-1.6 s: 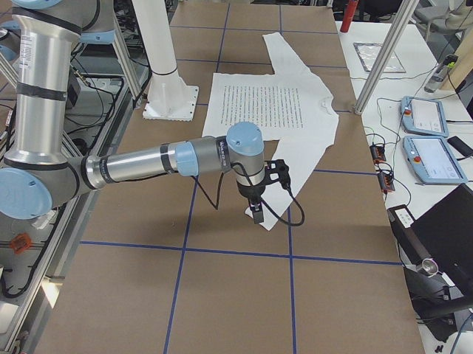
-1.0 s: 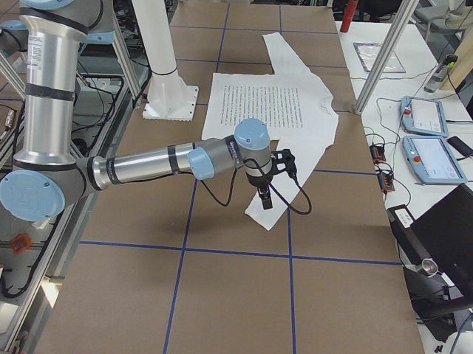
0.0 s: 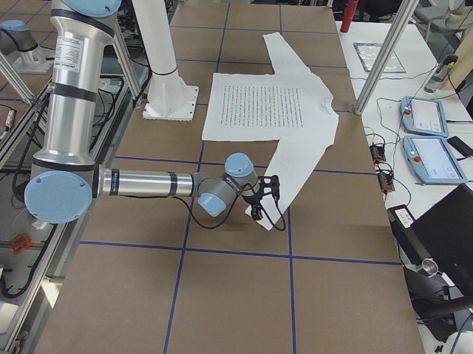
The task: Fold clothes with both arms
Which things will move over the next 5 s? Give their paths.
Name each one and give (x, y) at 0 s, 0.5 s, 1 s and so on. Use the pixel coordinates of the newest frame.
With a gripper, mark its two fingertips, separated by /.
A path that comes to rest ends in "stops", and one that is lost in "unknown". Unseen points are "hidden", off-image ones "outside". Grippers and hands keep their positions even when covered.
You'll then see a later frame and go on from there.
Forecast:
white long-sleeved printed shirt: (278, 118) (278, 118) (278, 118) (278, 118) (278, 116) (277, 113) (275, 109) (273, 105) stops
robot's right gripper: (260, 200)/(260, 217) (256, 206)/(256, 219) (252, 209)/(252, 219) (252, 212)/(252, 213) (261, 196)/(261, 196) (289, 143)/(289, 143) (297, 96)/(297, 97) (303, 69)/(303, 69) (290, 57)/(290, 57) (285, 57)/(286, 61) (289, 57)/(288, 66)

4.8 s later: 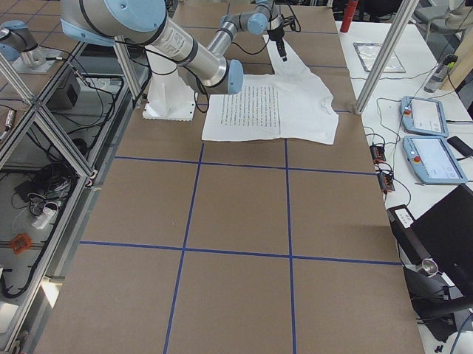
robot's left gripper: outside outside outside/(271, 2) (276, 11)/(269, 17) (275, 26)/(269, 33) (270, 31)/(264, 38) (268, 34)/(262, 39) (266, 36)/(263, 39) (266, 37)/(265, 37) (276, 36)/(276, 36) (290, 35)/(290, 35)
robot's right gripper: (284, 56)/(284, 63) (299, 63)/(298, 72) (300, 89)/(304, 103) (285, 120)/(291, 136) (279, 137)/(286, 155) stops

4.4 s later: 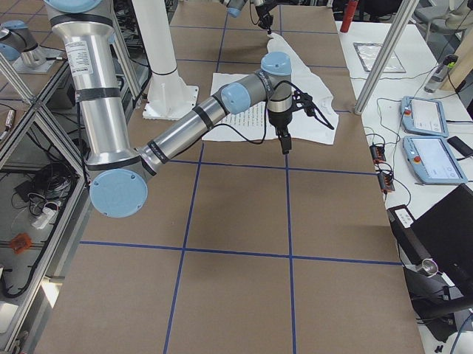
robot's left gripper: (272, 35)/(272, 35) (287, 34)/(287, 34) (289, 53)/(288, 53) (286, 75)/(286, 75) (280, 88)/(280, 88) (271, 101)/(271, 101) (269, 94)/(265, 98) (275, 63)/(267, 69) (282, 40)/(272, 46) (282, 37)/(272, 42) (282, 36)/(272, 41)
robot's right gripper: (279, 136)/(286, 153) (279, 136)/(286, 153) (279, 137)/(285, 154) (279, 137)/(285, 155) (279, 137)/(285, 155) (279, 138)/(285, 155) (285, 132)/(290, 149) (288, 113)/(292, 128) (286, 101)/(287, 114) (288, 96)/(287, 105) (285, 97)/(282, 105)

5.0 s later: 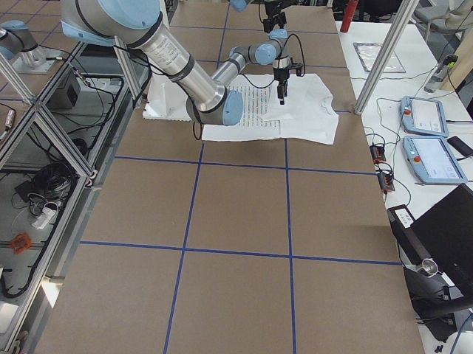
robot's right gripper: (285, 98)/(282, 105) (288, 104)/(284, 110) (288, 108)/(284, 114) (286, 114)/(284, 118) (288, 119)/(289, 121) (297, 125)/(300, 128) (294, 109)/(293, 115) (286, 107)/(285, 113) (286, 111)/(284, 115) (285, 113)/(283, 117) (284, 114)/(283, 115)

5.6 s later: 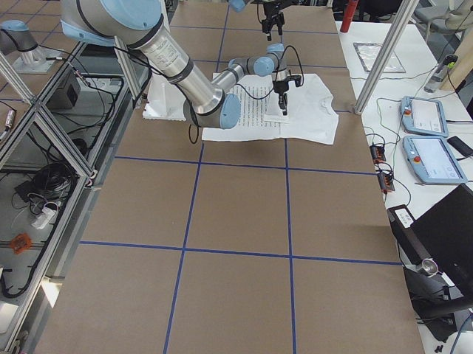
robot's left gripper: (280, 37)/(270, 42) (280, 37)/(270, 42) (280, 37)/(270, 42) (280, 37)/(270, 42) (272, 43)/(265, 48) (249, 51)/(245, 56) (228, 64)/(226, 70) (224, 68)/(222, 76) (219, 72)/(218, 78) (218, 73)/(216, 79) (217, 75)/(216, 79)
robot's right gripper: (285, 115)/(285, 116) (284, 126)/(284, 126) (282, 131)/(282, 131) (283, 122)/(283, 126) (269, 109)/(268, 120) (239, 110)/(237, 123) (223, 115)/(220, 129) stops

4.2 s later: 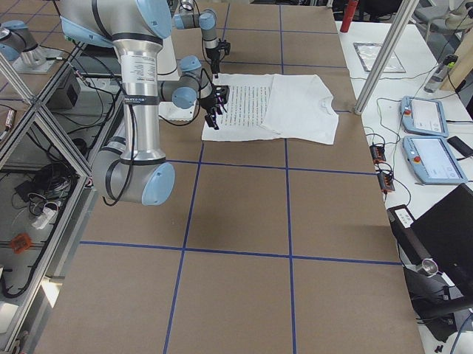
robot's right gripper: (221, 115)/(218, 129) (220, 116)/(217, 129) (220, 116)/(217, 130) (217, 117)/(214, 130) (212, 127)/(210, 137) (208, 133)/(207, 139) (207, 136)/(206, 142) stops

